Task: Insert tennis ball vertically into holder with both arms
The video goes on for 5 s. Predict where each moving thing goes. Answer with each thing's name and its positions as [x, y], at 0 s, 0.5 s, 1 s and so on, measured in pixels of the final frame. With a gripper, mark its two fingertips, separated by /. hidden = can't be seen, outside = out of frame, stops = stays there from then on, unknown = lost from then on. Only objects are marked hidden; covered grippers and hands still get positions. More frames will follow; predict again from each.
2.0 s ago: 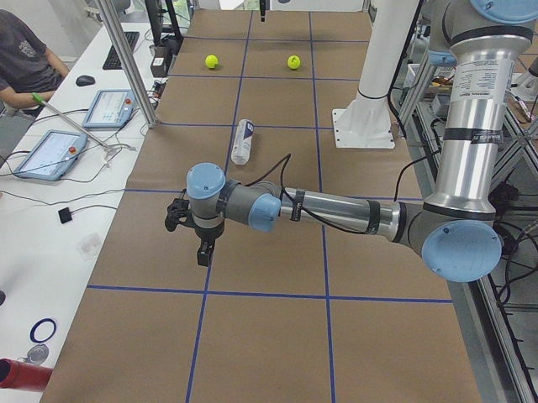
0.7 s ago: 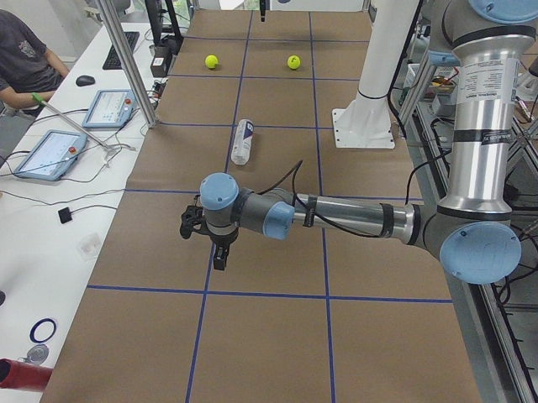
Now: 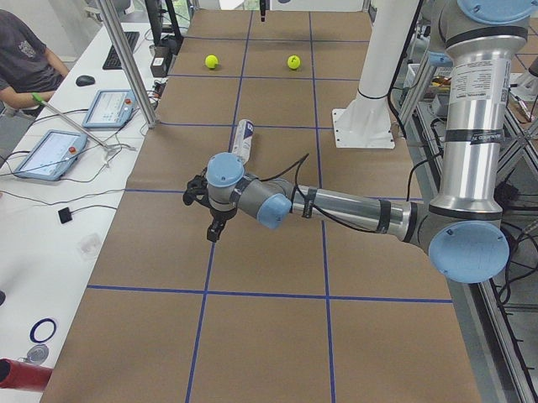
robot's left gripper: [216, 237]/[229, 213] [206, 197]/[224, 179] [224, 146]/[242, 135] [234, 115]/[254, 109] [241, 113]/[260, 114] [239, 117]/[258, 120] [238, 118]/[256, 121] [234, 119]/[252, 123] [234, 123]/[252, 127] stops

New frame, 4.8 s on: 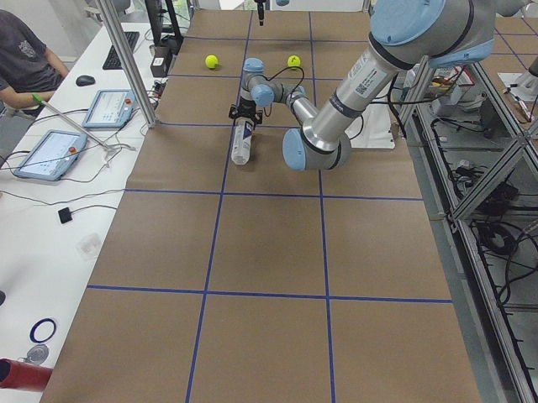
clear tennis ball can: [242, 141] [241, 140] [239, 132] [234, 118] [232, 106] [235, 99] [241, 96] [248, 95] [253, 96] stops
robot's left gripper: [235, 126]/[253, 130] [236, 126]/[252, 130] [231, 119]/[246, 122] [222, 96]/[238, 100] [222, 84]/[238, 84] [220, 72]/[236, 68] [227, 72]/[243, 68] [239, 76]/[253, 71] [241, 77]/[256, 72] stops
robot's right gripper: [262, 25]/[261, 19] [262, 25]/[261, 19] [260, 25]/[258, 18] [254, 24]/[252, 18] [250, 27]/[248, 21] [243, 31]/[242, 24] [232, 35]/[233, 28] [234, 40]/[236, 34] [262, 47]/[264, 40] [278, 53]/[280, 47] [286, 61]/[288, 54]

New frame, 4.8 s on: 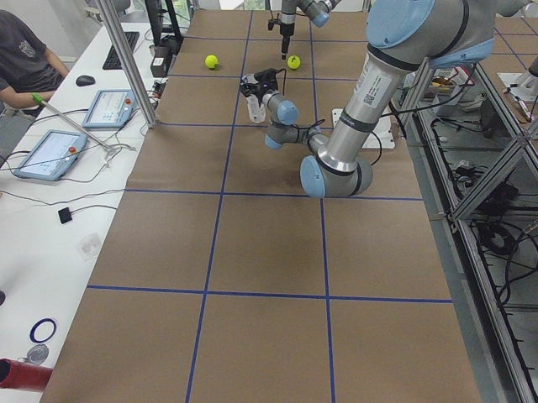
clear tennis ball can: [255, 99] [255, 100] [255, 101] [256, 103] [260, 105] [260, 105] [262, 105] [263, 105] stops
yellow tennis ball: [293, 62] [293, 62] [293, 62] [293, 62] [290, 62] [274, 58] [264, 53] [262, 55] [263, 59] [263, 63] [263, 67]
robot's left gripper: [242, 81]/[257, 76] [242, 81]/[257, 76] [242, 82]/[257, 77] [244, 86]/[259, 81] [248, 87]/[262, 81] [248, 87]/[263, 82] [251, 87]/[265, 82] [253, 86]/[268, 82] [255, 85]/[270, 81] [256, 87]/[272, 82] [259, 87]/[276, 82]
robot's right gripper: [284, 59]/[286, 53] [290, 62]/[292, 55] [294, 65]/[295, 57] [294, 65]/[295, 60] [291, 65]/[291, 60] [274, 61]/[276, 57] [262, 56]/[266, 52] [261, 55]/[264, 51] [262, 60]/[266, 57] [262, 67]/[266, 63] [262, 71]/[266, 67]

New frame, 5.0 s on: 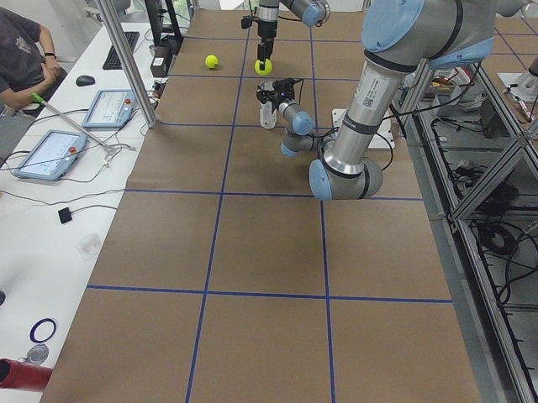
yellow tennis ball: [263, 67] [265, 72] [267, 82] [268, 104] [268, 120] stops
robot's right gripper: [262, 71]/[266, 67] [264, 77]/[268, 73] [265, 79]/[269, 74] [266, 80]/[271, 73] [266, 79]/[271, 72] [246, 59]/[252, 51] [216, 55]/[221, 46] [209, 56]/[214, 47] [210, 62]/[214, 53] [210, 64]/[214, 55] [208, 58]/[212, 51]

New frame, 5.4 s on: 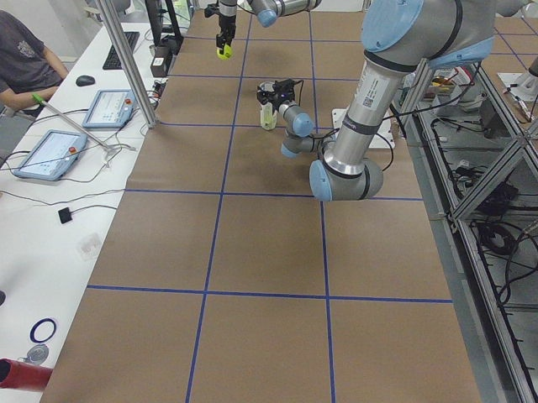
yellow tennis ball: [224, 52] [239, 61] [254, 69] [265, 75] [268, 79] [268, 89] [267, 100] [267, 106] stops
robot's left gripper: [259, 87]/[275, 82] [259, 87]/[275, 82] [259, 86]/[275, 82] [259, 86]/[275, 81] [258, 86]/[274, 81] [258, 86]/[274, 81] [258, 85]/[275, 79] [255, 83]/[272, 77] [227, 98]/[244, 89] [189, 129]/[203, 117] [159, 158]/[170, 143]
robot's right gripper: [222, 54]/[228, 49] [244, 62]/[252, 59] [257, 72]/[265, 69] [262, 77]/[270, 74] [266, 77]/[273, 74] [265, 77]/[276, 73] [264, 76]/[275, 71] [253, 67]/[264, 62] [240, 52]/[251, 47] [233, 38]/[241, 30] [230, 33]/[237, 24]

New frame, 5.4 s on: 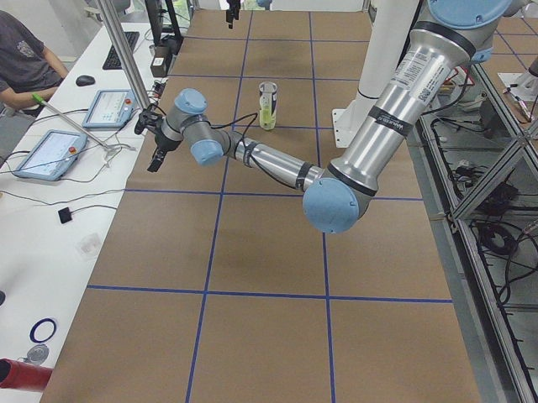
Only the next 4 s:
robot's left gripper: [150, 171]/[158, 152] [157, 197]/[164, 174] [167, 235]/[176, 211] [171, 268]/[181, 241] [189, 280]/[195, 251] [216, 283]/[219, 253] [238, 291]/[238, 262] [241, 301]/[242, 271] [250, 294]/[249, 264]
robot's right gripper: [232, 28]/[237, 19] [236, 20]/[240, 13] [243, 15]/[246, 8] [249, 14]/[251, 7] [250, 14]/[253, 7] [251, 14]/[254, 7] [254, 15]/[256, 8] [257, 15]/[258, 7] [259, 15]/[259, 8]

